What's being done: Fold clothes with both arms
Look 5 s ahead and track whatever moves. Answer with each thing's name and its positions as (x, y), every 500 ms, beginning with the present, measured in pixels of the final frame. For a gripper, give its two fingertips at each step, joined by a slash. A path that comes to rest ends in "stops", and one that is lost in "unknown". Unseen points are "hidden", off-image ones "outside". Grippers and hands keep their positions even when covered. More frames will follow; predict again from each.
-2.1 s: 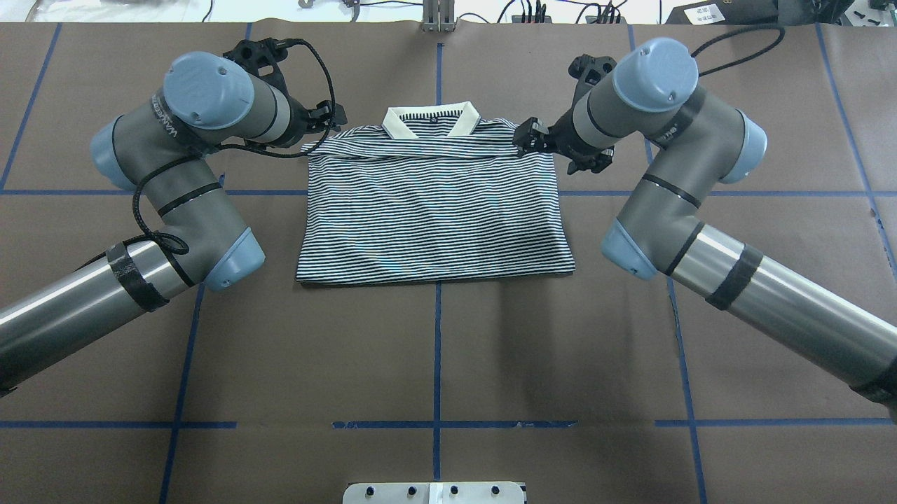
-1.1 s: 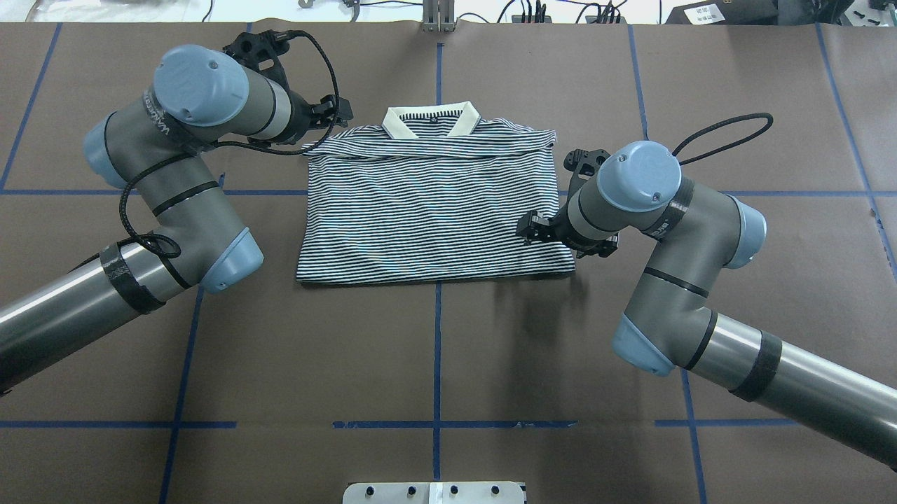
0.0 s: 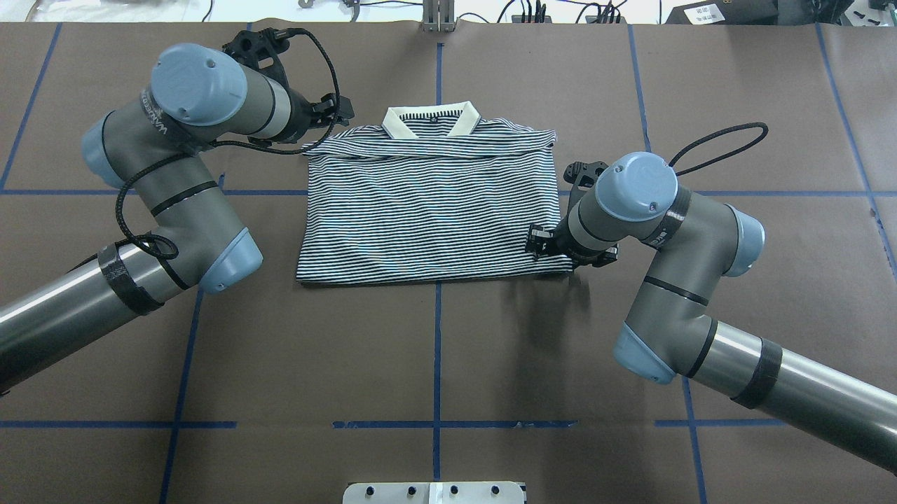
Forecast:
striped shirt with white collar: (436, 202) (437, 205) (476, 247) (519, 301) (544, 340) stops
robot's left gripper: (296, 137)/(343, 121) (297, 138)/(345, 122) (303, 138)/(350, 121) (316, 148)/(363, 129) (335, 168)/(383, 148) (369, 262)/(418, 234) (380, 377)/(424, 338) (373, 383)/(414, 346) (373, 379)/(413, 343) (380, 372)/(410, 345) (396, 356)/(397, 355)
robot's right gripper: (543, 256)/(564, 261) (559, 255)/(561, 256) (594, 314)/(596, 314) (641, 424)/(644, 424) (651, 448)/(672, 453) (603, 396)/(662, 414) (571, 323)/(632, 339) (561, 291)/(622, 309) stops

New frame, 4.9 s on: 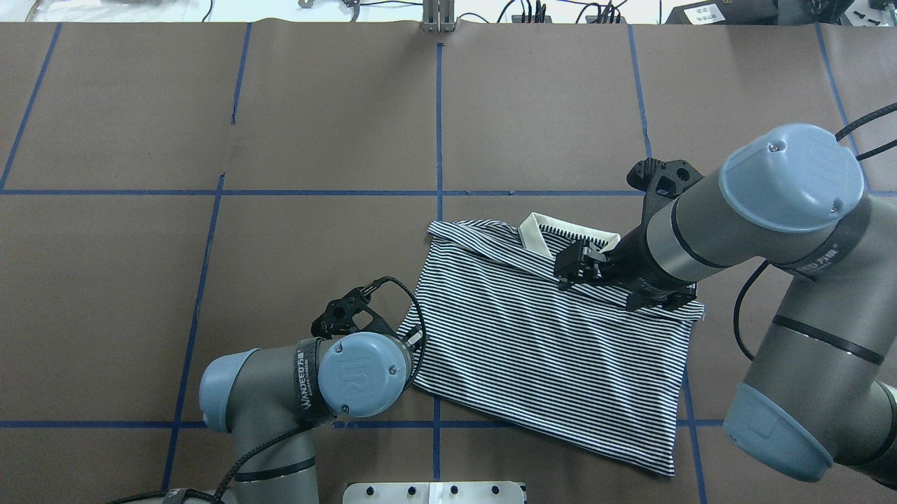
striped shirt with white collar: (544, 340) (539, 335) (511, 314) (483, 293) (442, 228) (435, 218) stops
robot's left gripper: (394, 358)/(399, 354) (385, 326)/(386, 325) (357, 246)/(358, 245) (369, 158)/(370, 157) (374, 91)/(375, 91) (362, 79)/(384, 74) (345, 75)/(392, 66) (307, 126)/(357, 116) (280, 178)/(335, 169) (272, 203)/(327, 195) (272, 204)/(328, 196)
robot's right gripper: (563, 285)/(624, 304) (563, 284)/(625, 302) (564, 281)/(625, 300) (555, 275)/(615, 294) (549, 272)/(610, 291) (546, 264)/(606, 282) (534, 245)/(592, 258) (519, 236)/(576, 241) (485, 251)/(540, 252) (472, 285)/(524, 280) (477, 301)/(529, 292)

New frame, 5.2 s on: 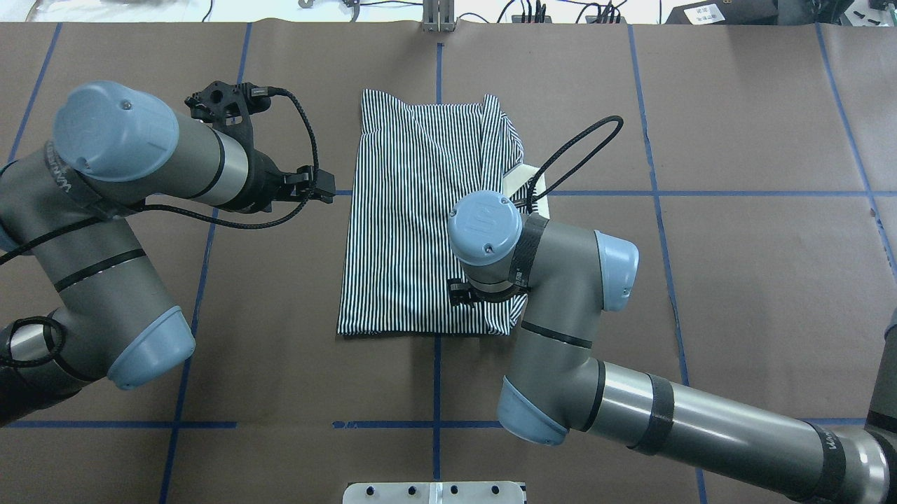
robot's right gripper: (475, 302)/(526, 293) (477, 306)/(528, 297) (486, 309)/(537, 299) (493, 310)/(543, 300) (526, 303)/(577, 290) (555, 293)/(608, 280) (497, 251)/(548, 237) (478, 245)/(527, 231) (492, 254)/(540, 238) (500, 259)/(547, 242) (514, 251)/(561, 233)

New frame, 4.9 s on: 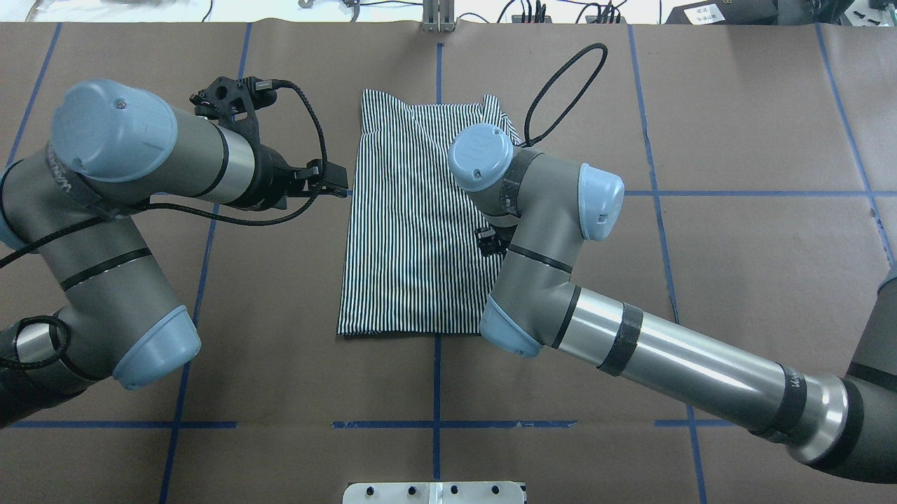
striped shirt with white collar: (439, 218) (449, 220) (464, 223) stops
robot's left gripper: (288, 201)/(342, 191) (290, 200)/(345, 189) (291, 200)/(346, 188) (286, 194)/(341, 183) (281, 182)/(337, 170) (283, 179)/(339, 167) (284, 178)/(340, 165) stops
robot's right gripper: (510, 253)/(556, 235) (565, 238)/(612, 218) (550, 199)/(600, 180) (502, 170)/(550, 153) (500, 175)/(544, 157) (500, 183)/(544, 164) (507, 190)/(551, 171) (515, 190)/(558, 169) (538, 174)/(582, 153) (558, 130)/(604, 109) (493, 114)/(540, 98)

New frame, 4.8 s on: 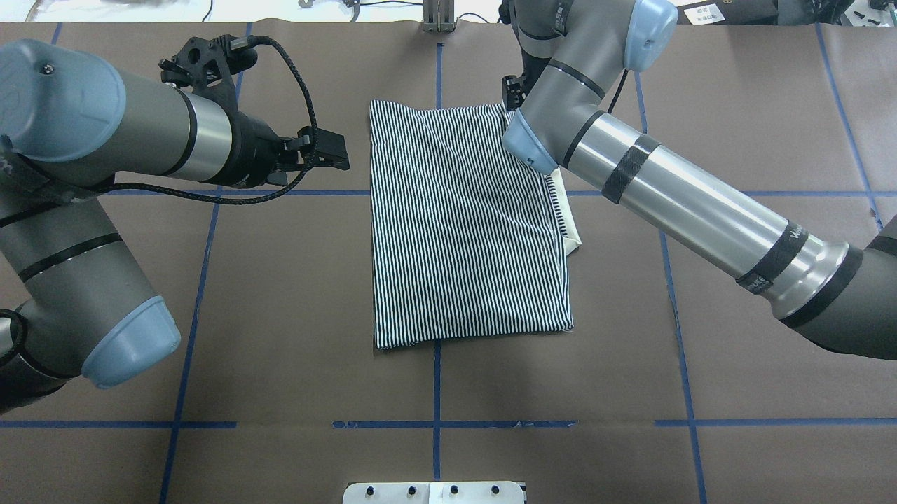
robot's left gripper: (288, 176)/(345, 162) (287, 176)/(344, 161) (287, 176)/(344, 161) (288, 176)/(345, 161) (289, 176)/(346, 161) (292, 183)/(348, 166) (307, 228)/(359, 203) (347, 308)/(395, 277) (367, 317)/(410, 286) (370, 340)/(412, 308) (368, 350)/(408, 319)
robot's right gripper: (522, 114)/(570, 95) (483, 120)/(528, 104) (494, 128)/(538, 111) (510, 139)/(553, 122) (536, 130)/(578, 111) (538, 112)/(583, 94) (534, 119)/(586, 108) (557, 178)/(613, 179) (555, 202)/(612, 205) stops

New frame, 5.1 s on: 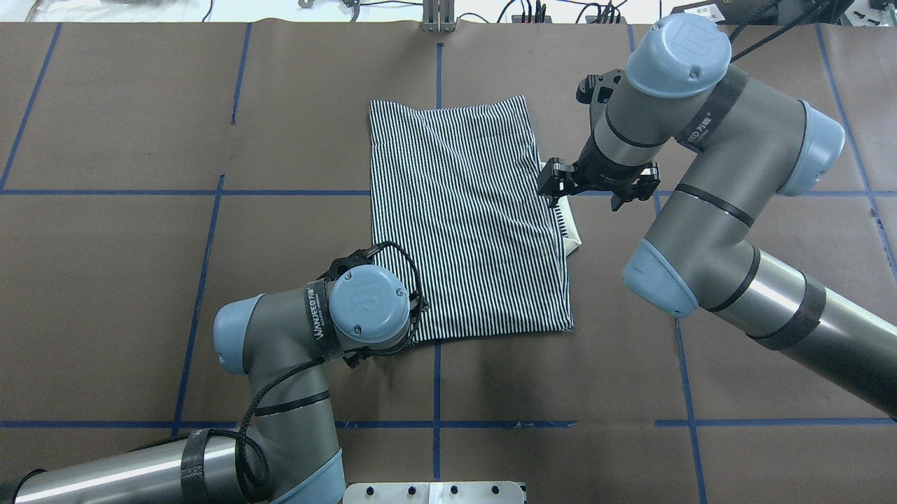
robot's left gripper: (368, 350)/(408, 320) (372, 359)/(407, 332) (379, 355)/(399, 339) (371, 357)/(392, 340) (357, 360)/(390, 336) (356, 347)/(390, 325) (359, 344)/(391, 323) (365, 342)/(390, 325) (372, 339)/(386, 330) (380, 336)/(380, 335) (382, 333)/(383, 332)

